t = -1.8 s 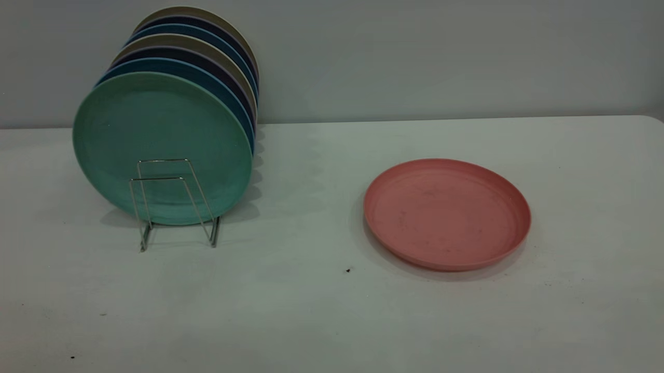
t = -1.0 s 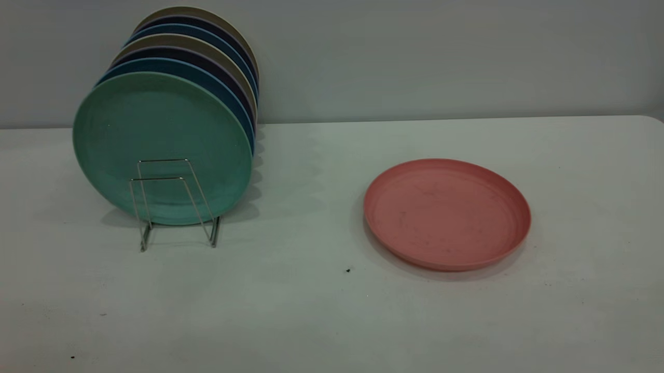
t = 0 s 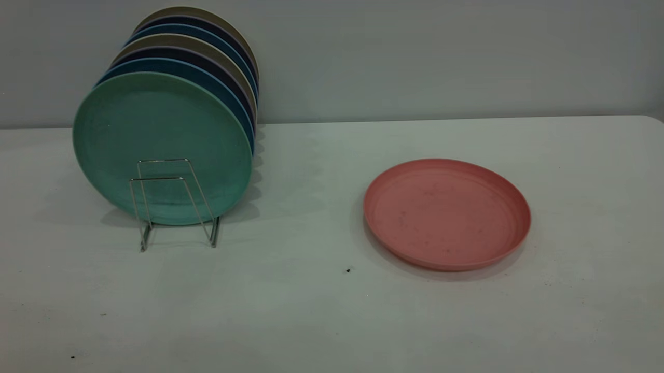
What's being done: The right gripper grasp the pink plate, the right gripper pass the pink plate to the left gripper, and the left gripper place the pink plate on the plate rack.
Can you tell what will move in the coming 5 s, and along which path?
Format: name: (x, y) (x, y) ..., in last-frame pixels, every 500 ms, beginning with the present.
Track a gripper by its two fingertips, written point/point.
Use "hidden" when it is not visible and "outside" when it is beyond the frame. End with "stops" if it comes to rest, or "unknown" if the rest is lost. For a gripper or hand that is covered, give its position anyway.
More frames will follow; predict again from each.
pink plate: (447, 214) (447, 214) (447, 214) (447, 214) (447, 214) (447, 214) (447, 214) (445, 212) (435, 197) (426, 183) (406, 153)
robot's left gripper: outside outside outside outside outside outside outside outside outside outside outside/(13, 51)
robot's right gripper: outside outside outside (656, 141)/outside (579, 163)/(612, 166) (554, 158)/(577, 171) (545, 175)/(567, 187) (521, 205)/(543, 216) (505, 216)/(517, 223) (500, 206)/(500, 206) (472, 156)/(472, 157)

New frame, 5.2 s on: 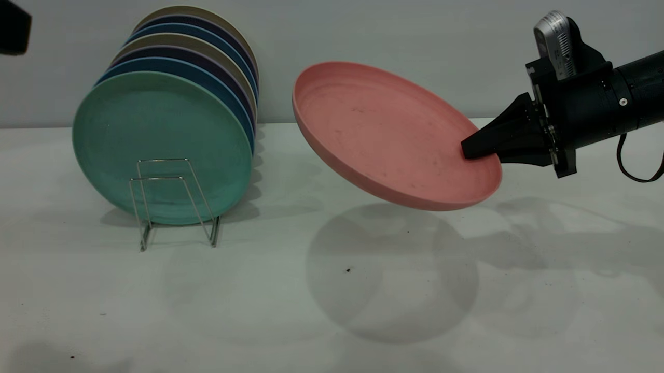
pink plate: (396, 137) (388, 151) (370, 178) (352, 206) (339, 213) (326, 191) (310, 180) (298, 192) (271, 214) (191, 196) (159, 143)
robot's left gripper: outside/(23, 30) (96, 132)/(124, 107) (190, 152)/(208, 126) (226, 172)/(239, 143) (232, 169)/(247, 141) (230, 176)/(245, 149) (234, 174)/(240, 163) (232, 179)/(236, 172) (226, 187)/(230, 183) (145, 113)/(148, 115) (128, 49)/(126, 55)
robot's right gripper: (469, 152)/(469, 154) (462, 161)/(463, 163) (449, 202)/(450, 204) (427, 201)/(428, 202) (412, 190)/(414, 191) (397, 160)/(398, 161) (381, 155)/(383, 156) (373, 149)/(379, 155) (420, 107)/(436, 142) (475, 102)/(488, 134) (476, 105)/(488, 135)

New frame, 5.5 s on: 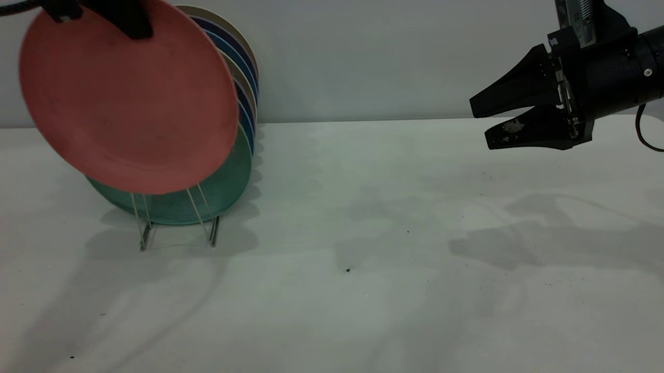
pink plate: (129, 91) (118, 53) (125, 61) (129, 89) (133, 117) (135, 133) (147, 156) (156, 171) stops
robot's left gripper: (145, 20)/(143, 27) outside outside (144, 17)/(143, 24) (152, 51)/(151, 58) (154, 77)/(153, 83) (145, 74)/(139, 101) (115, 59)/(110, 89) (57, 13)/(93, 9) outside outside
robot's right gripper: (477, 109)/(490, 139) (477, 109)/(490, 140) (478, 113)/(491, 143) (482, 125)/(495, 153) (483, 127)/(497, 156) (484, 131)/(498, 159) (484, 131)/(498, 159) (486, 135)/(501, 163) (525, 188)/(552, 208) (658, 182)/outside outside

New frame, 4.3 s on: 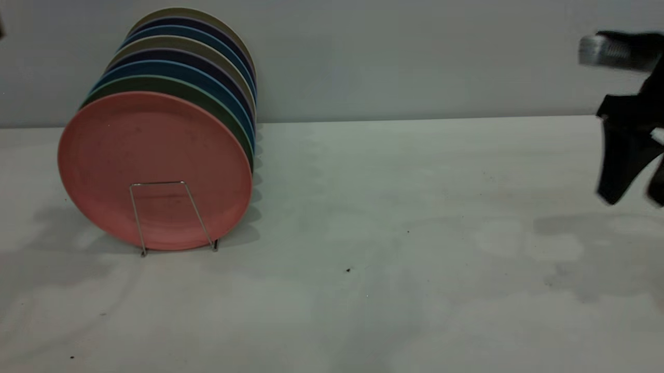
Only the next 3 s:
robot's right gripper: (610, 195)/(656, 198) outside outside outside outside outside outside

